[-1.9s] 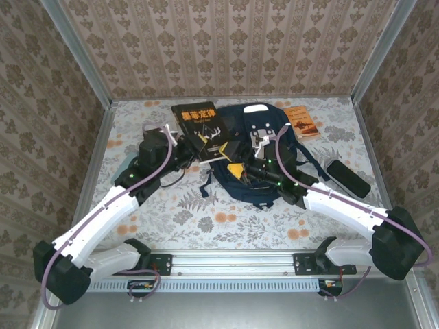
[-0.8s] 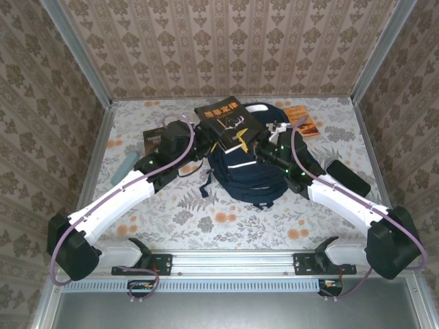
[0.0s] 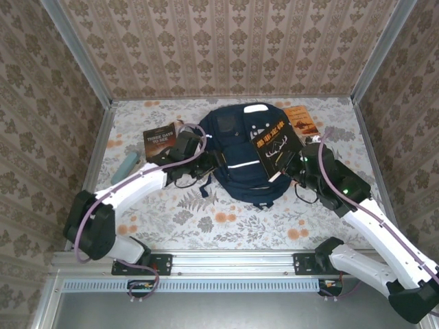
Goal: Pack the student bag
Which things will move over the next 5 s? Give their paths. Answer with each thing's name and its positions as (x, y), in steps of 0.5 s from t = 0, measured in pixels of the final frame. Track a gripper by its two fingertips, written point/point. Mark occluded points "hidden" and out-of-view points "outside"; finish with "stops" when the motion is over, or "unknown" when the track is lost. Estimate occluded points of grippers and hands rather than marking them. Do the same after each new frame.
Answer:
black book with yellow title: (279, 148) (278, 155) (276, 158) (287, 160) (299, 162) (310, 163) (312, 166) (315, 169) (311, 169) (289, 164) (265, 155)
navy blue backpack: (248, 152) (248, 152) (248, 152) (245, 153) (241, 154) (237, 154) (236, 153) (235, 152) (236, 151) (237, 148) (237, 147)
robot's left gripper: (211, 169)/(222, 162) (224, 167)/(231, 163) (224, 169)/(232, 163) (231, 165)/(231, 165) (206, 166)/(216, 158) (222, 155)/(242, 161) (247, 164)/(259, 178) (247, 168)/(252, 177) (250, 153)/(250, 153) (250, 126)/(250, 126) (250, 125)/(250, 125)
robot's right gripper: (280, 158)/(283, 159) (280, 164)/(283, 166) (279, 167)/(282, 168) (285, 171)/(288, 173) (293, 174)/(296, 176) (309, 172)/(312, 174) (315, 176)/(317, 179) (314, 177)/(317, 179) (319, 178)/(321, 180) (294, 174)/(296, 176) (266, 162)/(268, 164)

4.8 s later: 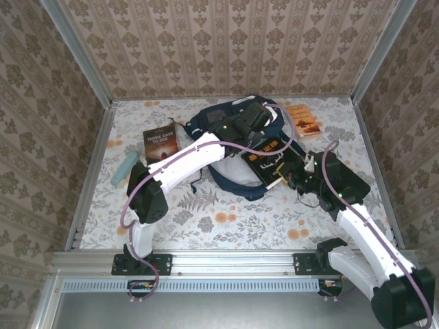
black book with yellow title: (272, 162) (255, 145) (242, 138) (239, 137) (239, 137) hidden hidden hidden hidden hidden hidden
brown Three Days to See book: (161, 145) (161, 145) (161, 145) (161, 145) (161, 145) (160, 146) (160, 146) (160, 146) (168, 177) (172, 197) (172, 201)
navy blue backpack: (237, 147) (237, 147) (236, 147) (232, 149) (228, 151) (222, 153) stops
robot's left gripper: (250, 124)/(250, 124) (250, 122)/(250, 122) (246, 119)/(246, 119) (241, 119)/(241, 119) (235, 130)/(236, 130) (195, 140)/(214, 145) (160, 150)/(166, 148) (163, 156)/(167, 155) (171, 186)/(178, 184) (171, 211)/(182, 208) (151, 203)/(165, 194)
robot's right gripper: (278, 169)/(279, 171) (253, 152)/(255, 154) (238, 139)/(240, 141) (240, 142)/(245, 152) (270, 156)/(279, 165) (287, 158)/(304, 168) (279, 162)/(296, 171) (280, 162)/(297, 171) (281, 166)/(298, 175) (274, 178)/(292, 185) (219, 190)/(237, 188)

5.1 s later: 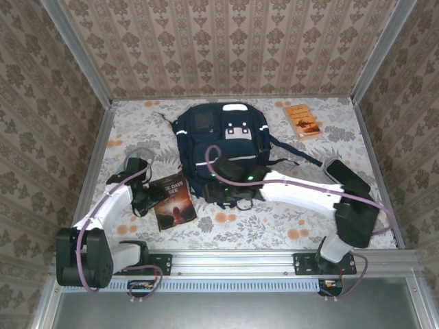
brown Three Days to See book: (172, 201) (173, 201) (174, 200) (177, 197) (181, 195) (179, 191) (168, 181) (180, 151) (197, 135) (205, 128) (221, 132)
robot's left gripper: (151, 208)/(165, 199) (154, 217)/(166, 207) (154, 217)/(166, 207) (156, 217)/(167, 208) (166, 212)/(175, 204) (178, 204)/(182, 199) (169, 197)/(170, 196) (177, 164)/(179, 162) (202, 147)/(203, 145) (208, 139)/(209, 138) (207, 142)/(209, 137)
robot's right gripper: (209, 194)/(227, 191) (195, 206)/(207, 202) (195, 213)/(206, 210) (196, 214)/(201, 212) (203, 211)/(206, 210) (200, 211)/(203, 210) (201, 209)/(212, 206) (218, 172)/(234, 178) (215, 145)/(220, 161) (222, 135)/(222, 149) (225, 138)/(225, 140)

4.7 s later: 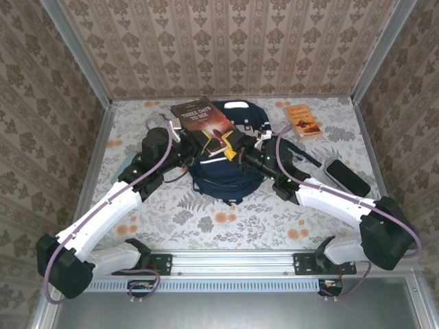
brown Three Days to See book: (207, 126) (229, 136) (252, 147) (270, 156) (287, 163) (296, 169) (295, 170) (292, 169) (269, 164) (246, 155) (234, 144)
robot's left gripper: (209, 138)/(210, 137) (197, 148)/(204, 135) (192, 162)/(208, 155) (220, 153)/(241, 164) (232, 157)/(244, 172) (231, 159)/(240, 175) (234, 165)/(236, 170) (234, 141)/(234, 141) (232, 126)/(233, 126) stops
robot's right gripper: (224, 136)/(224, 144) (231, 141)/(231, 143) (262, 152)/(264, 153) (292, 160)/(294, 161) (307, 170)/(309, 172) (305, 174)/(307, 176) (304, 175)/(306, 176) (302, 174)/(304, 176) (279, 174)/(280, 176) (258, 159)/(259, 160) (241, 149)/(241, 150)

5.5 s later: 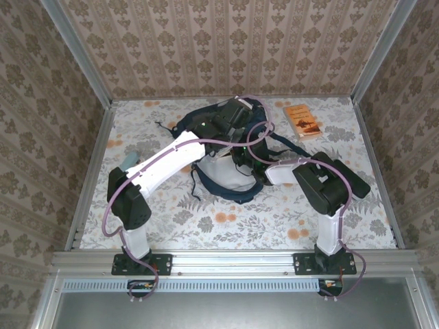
brown Three Days to See book: (229, 138) (226, 148) hidden hidden hidden hidden hidden hidden hidden hidden hidden
orange paperback book: (302, 122) (302, 122) (302, 122) (302, 122) (302, 122) (302, 124) (300, 138) (294, 172) (294, 178) (293, 179) (287, 194)
navy blue backpack: (223, 149) (218, 147) (201, 151) (195, 153) stops
robot's left gripper: (229, 123)/(229, 123) (218, 121)/(218, 121) (197, 127)/(197, 127) (189, 134)/(212, 142) (175, 149)/(200, 150) (177, 150)/(201, 150) (180, 151)/(204, 151) (185, 153)/(208, 153) (188, 153)/(211, 152) (189, 152)/(213, 151) (196, 154)/(219, 153)
robot's right gripper: (226, 138)/(230, 147) (235, 146)/(241, 158) (253, 162)/(265, 171) (281, 138)/(296, 148) (292, 120)/(305, 131) (288, 120)/(299, 131) (288, 139)/(300, 150) (280, 175)/(294, 186) (278, 157)/(293, 165) (267, 159)/(281, 164) (260, 195)/(274, 198)

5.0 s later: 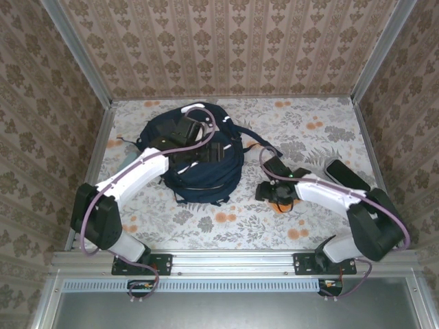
orange paperback book: (287, 194) (289, 194) (289, 194) (285, 190) (285, 190) (284, 188) (268, 174) (259, 167) (253, 158) (246, 142) (240, 129)
robot's left gripper: (196, 154)/(219, 153) (233, 163)/(250, 165) (259, 177)/(272, 178) (268, 187)/(275, 188) (270, 189)/(273, 189) (264, 187)/(274, 188) (241, 157)/(258, 154) (249, 158)/(259, 155) (244, 151)/(246, 150) (227, 130)/(230, 127) (233, 125)/(234, 122)
robot's right gripper: (261, 196)/(275, 199) (293, 188)/(307, 196) (298, 195)/(312, 204) (293, 191)/(304, 199) (294, 192)/(299, 195) (295, 190)/(295, 191) (280, 174)/(280, 174) (269, 166)/(270, 167) (269, 159)/(279, 167) (253, 156)/(258, 170) (249, 139)/(249, 156)

